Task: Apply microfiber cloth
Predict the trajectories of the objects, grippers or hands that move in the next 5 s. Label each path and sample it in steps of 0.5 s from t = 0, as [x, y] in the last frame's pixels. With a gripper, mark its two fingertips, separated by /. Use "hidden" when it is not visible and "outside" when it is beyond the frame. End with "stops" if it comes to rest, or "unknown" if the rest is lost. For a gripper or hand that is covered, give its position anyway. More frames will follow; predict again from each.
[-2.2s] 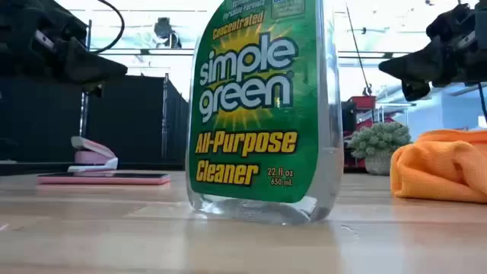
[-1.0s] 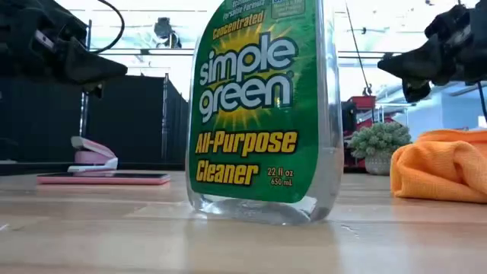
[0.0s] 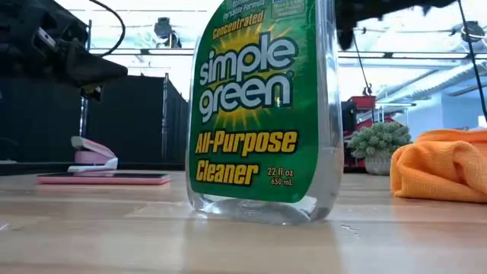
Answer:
pink smartphone: [103, 179] [103, 179] [103, 179] [103, 179] [121, 179] [127, 179] [118, 179] [110, 180] [120, 173] [142, 162] [181, 140]
left gripper: [127, 72]/[126, 69] [127, 86]/[126, 83] [82, 151]/[85, 146] [36, 179]/[44, 175] [57, 179]/[66, 177] [61, 180]/[70, 178] [44, 181]/[52, 179] [27, 182]/[35, 179] [41, 183]/[49, 180] [76, 184]/[86, 180] [100, 157]/[108, 151]
right gripper: [297, 4]/[301, 0] [263, 57]/[266, 53] [232, 122]/[240, 126] [209, 156]/[224, 164] [197, 156]/[212, 172] [192, 156]/[207, 177] [195, 156]/[209, 177] [198, 156]/[212, 177] [170, 161]/[195, 172] [122, 170]/[164, 164] [125, 146]/[147, 161]

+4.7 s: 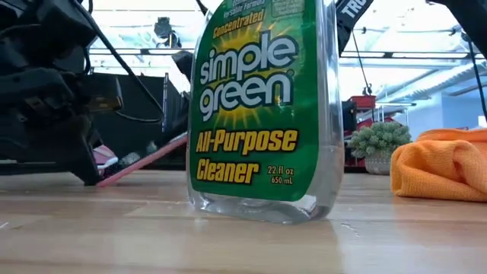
pink smartphone: [151, 158] [224, 114] [365, 44] [380, 67] [396, 90] [421, 44] [371, 30] [360, 27] [356, 25] [343, 14] [331, 14]
Simple Green spray bottle: [265, 110] [265, 110] [265, 110] [258, 112] [252, 113] [256, 113] stops
left gripper: [90, 185]/[100, 180] [97, 109]/[107, 103] [126, 58]/[120, 53] [173, 70]/[167, 65] [221, 82]/[213, 76] [196, 0]/[189, 0] outside outside outside outside outside
right gripper: [103, 174]/[152, 161] [165, 116]/[190, 133] [376, 40]/[384, 34] [387, 45]/[400, 45] [397, 50]/[415, 55] [434, 11]/[449, 11] [403, 0]/[417, 0] outside outside outside outside

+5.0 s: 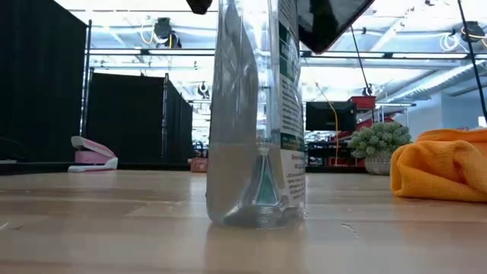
pink smartphone: [331, 14] [318, 5] hidden hidden hidden [384, 9] [348, 10] [327, 13] [320, 17] [321, 28] [321, 45]
Simple Green spray bottle: [256, 113] [202, 111] [248, 116] [256, 115] [263, 114] [271, 113] [219, 111] [190, 110] [173, 109] [154, 107] [146, 107]
right gripper: outside outside outside outside outside outside outside outside outside [352, 0]/[369, 4] [343, 14]/[362, 18]

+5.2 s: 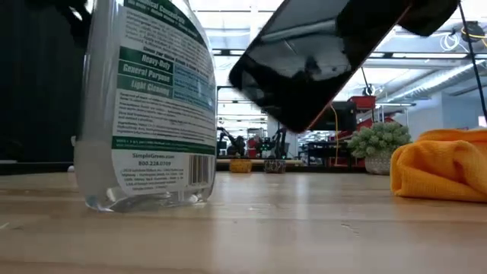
pink smartphone: [320, 52] [280, 67] [279, 42] [281, 40] [271, 30] [240, 6] [242, 9] [279, 28] [240, 34] [222, 20] [221, 8]
Simple Green spray bottle: [146, 107] [145, 107] [139, 107] [143, 107] [143, 106] [132, 106] [116, 104] [125, 105] [121, 105] [78, 104] [71, 106]
left gripper: [152, 0]/[137, 27] [171, 11]/[152, 61] [167, 0]/[148, 15] outside outside outside outside outside outside outside outside
right gripper: [338, 23]/[358, 27] [314, 40]/[331, 47] [298, 23]/[319, 23] [302, 17]/[321, 19] [304, 11]/[322, 14] outside outside [314, 0]/[331, 0] [285, 0]/[307, 0] outside outside

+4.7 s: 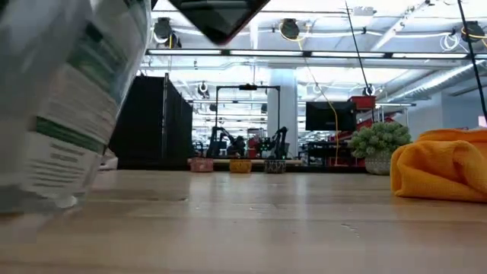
pink smartphone: [219, 12] [222, 5] [231, 8] [284, 22] [338, 49] [362, 76] [344, 70] [333, 57] [321, 56] [308, 57] [296, 52]
Simple Green spray bottle: [57, 103] [81, 109] [130, 84] [188, 101] [222, 111] [219, 108] [214, 104] [211, 107] [197, 107] [179, 107] [162, 108]
left gripper: outside outside outside outside [205, 0]/[178, 24] [200, 19]/[182, 72] [201, 49]/[195, 89] [198, 53]/[196, 88] [189, 57]/[186, 91] [179, 61]/[174, 95] [169, 49]/[161, 85]
right gripper: outside outside outside outside [354, 20]/[367, 21] [383, 44]/[400, 47] [366, 36]/[388, 38] [358, 16]/[377, 20] [346, 11]/[365, 17] [333, 11]/[353, 17] [326, 9]/[346, 13]

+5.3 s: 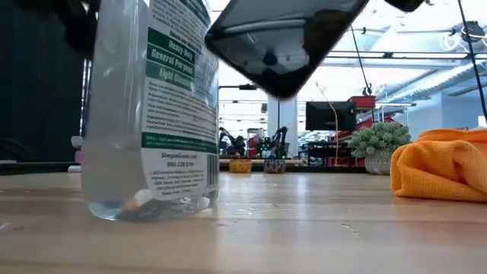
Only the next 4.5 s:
Simple Green spray bottle: [151, 110] [151, 110] [155, 112] [152, 112] [133, 109] [131, 110] [130, 109] [129, 108] [122, 109] [115, 109]

